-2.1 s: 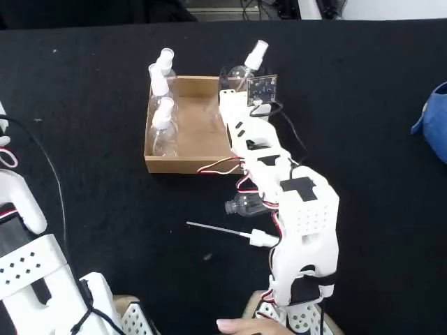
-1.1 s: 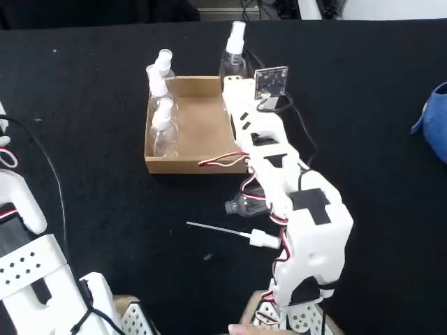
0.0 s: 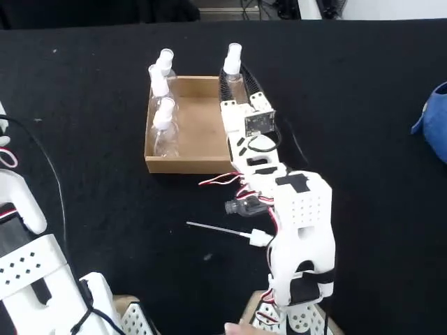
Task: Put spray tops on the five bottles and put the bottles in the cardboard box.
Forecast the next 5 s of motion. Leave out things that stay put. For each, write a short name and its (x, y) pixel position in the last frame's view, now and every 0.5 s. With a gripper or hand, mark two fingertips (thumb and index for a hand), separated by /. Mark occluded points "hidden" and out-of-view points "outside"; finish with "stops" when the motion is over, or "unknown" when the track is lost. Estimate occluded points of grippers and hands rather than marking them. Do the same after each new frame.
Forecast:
clear plastic bottle: (258, 201) (258, 201) (258, 201) (258, 201) (258, 201) (258, 201) (258, 201) (258, 201) (261, 201) (264, 202) (268, 202)
right gripper: (222, 68)/(242, 63) (223, 68)/(256, 59) (224, 70)/(258, 62) (224, 71)/(260, 62) (228, 73)/(265, 63) (243, 80)/(281, 71) (263, 111)/(301, 101) (270, 174)/(288, 150) (269, 206)/(274, 174) (270, 210)/(275, 180) (271, 215)/(277, 185)
human hand: (225, 326)/(228, 334) (220, 329)/(235, 325) outside outside outside outside outside outside outside outside outside

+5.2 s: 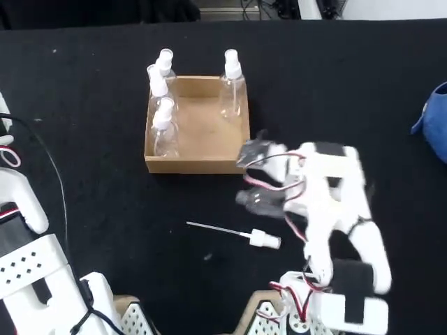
clear plastic bottle: (270, 202) (312, 199) (355, 195) (367, 200) hidden hidden hidden hidden hidden hidden hidden
left gripper: outside outside outside outside outside outside (127, 122)/(165, 134) (212, 215)/(229, 247) (236, 221)/(248, 254) (255, 228)/(264, 261) (262, 235)/(267, 261)
right gripper: (272, 216)/(277, 188) (311, 212)/(323, 186) (350, 207)/(369, 185) (360, 208)/(383, 188) (358, 210)/(380, 191) (372, 195)/(395, 180) (384, 184)/(407, 171) outside outside outside outside

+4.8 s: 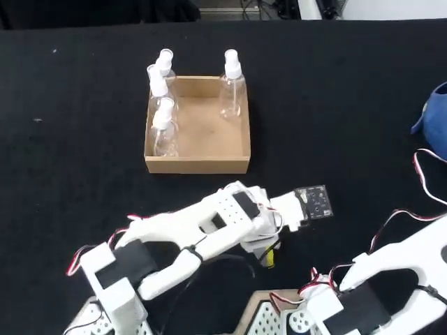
clear plastic bottle: hidden hidden hidden hidden hidden hidden hidden (352, 133) (295, 135) (245, 139) (223, 150)
white spray top with tube: (246, 235) hidden (178, 237) (179, 242) (184, 243) (186, 241) (187, 239) hidden hidden (107, 91) (152, 61)
left gripper: (263, 231)/(270, 266) (260, 240)/(263, 253) (222, 232)/(226, 243) (200, 233)/(202, 255) (200, 232)/(203, 252) (203, 230)/(207, 253) (206, 231)/(212, 244) (197, 203)/(205, 211) (143, 131)/(156, 137) (108, 67)/(126, 71) (152, 36)/(173, 40)
right gripper: outside outside outside outside outside outside (419, 163)/(446, 158) (333, 110)/(373, 103) (276, 113)/(313, 106) (224, 119)/(258, 111) (200, 131)/(230, 119)

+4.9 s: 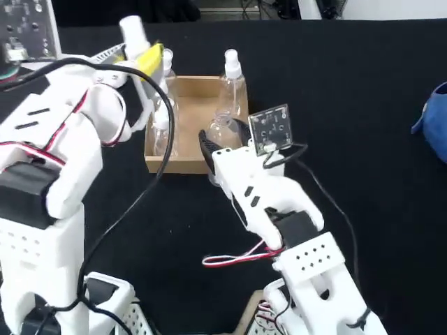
clear plastic bottle: (223, 149) (222, 152) (221, 153) (221, 153) (221, 153) (221, 154) (224, 153) (229, 150) (234, 146) (233, 141) (240, 131)
white spray top with tube: (143, 64) (180, 53) (210, 61) (214, 58) (221, 78) (222, 113) (224, 125) (231, 122) (238, 119) (239, 114) (248, 106)
left gripper: (142, 40)/(161, 43) (180, 28)/(201, 33) (211, 34)/(231, 42) (214, 31)/(234, 39) (222, 53)/(241, 61) (220, 88)/(252, 101) (184, 108)/(226, 117) (132, 122)/(176, 120) (81, 135)/(126, 122) (68, 147)/(113, 131) (72, 149)/(116, 134)
right gripper: (202, 131)/(231, 119) (199, 136)/(228, 124) (199, 137)/(228, 125) (199, 137)/(228, 125) (199, 138)/(229, 125) (199, 139)/(229, 126) (203, 136)/(234, 125) (209, 130)/(241, 121) (216, 124)/(249, 117) (216, 118)/(251, 112) (223, 106)/(261, 101)

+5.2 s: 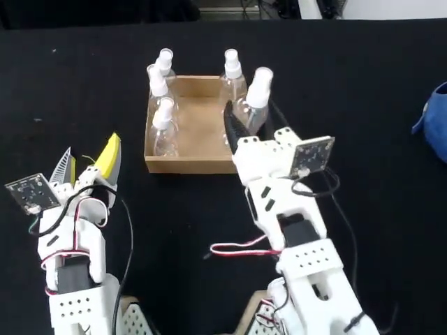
clear plastic bottle: (245, 126) (243, 114) (236, 118) (234, 127) (234, 131) stops
white spray top with tube: (254, 102) (249, 89) (241, 93) (240, 103) (237, 109) (236, 110) (234, 111) (234, 112) (233, 113) (236, 112) (238, 112)
right gripper: (230, 100)/(268, 96) (228, 91)/(262, 90) (220, 96)/(253, 93) (220, 104)/(253, 102) (218, 110)/(248, 105) (218, 112)/(247, 105) (216, 114)/(245, 108) (216, 116)/(244, 109) (216, 117)/(244, 111) (218, 116)/(248, 109) (219, 116)/(249, 108)

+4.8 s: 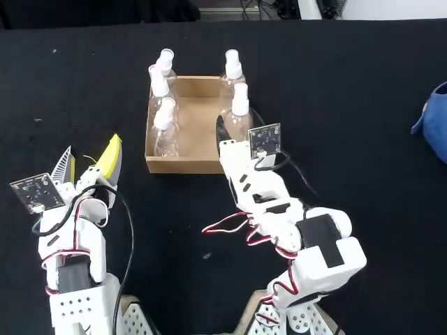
white spray top with tube: (239, 111) (236, 114) (237, 118) (237, 121) stops
left gripper: (71, 145)/(116, 133) (71, 145)/(116, 133) (71, 145)/(116, 133) (71, 145)/(116, 133) (71, 145)/(116, 133) (71, 145)/(116, 133) (71, 145)/(116, 133) (72, 146)/(103, 137) (76, 152)/(96, 146) (96, 182)/(114, 181) (98, 223)/(109, 225)
right gripper: (220, 115)/(250, 107) (217, 117)/(249, 110) (218, 121)/(255, 112) (218, 121)/(263, 112) (219, 119)/(271, 110) (219, 116)/(277, 107) (216, 107)/(278, 98) (264, 116)/(297, 113) (300, 136)/(310, 136) (289, 195)/(301, 194) (288, 228)/(298, 226)

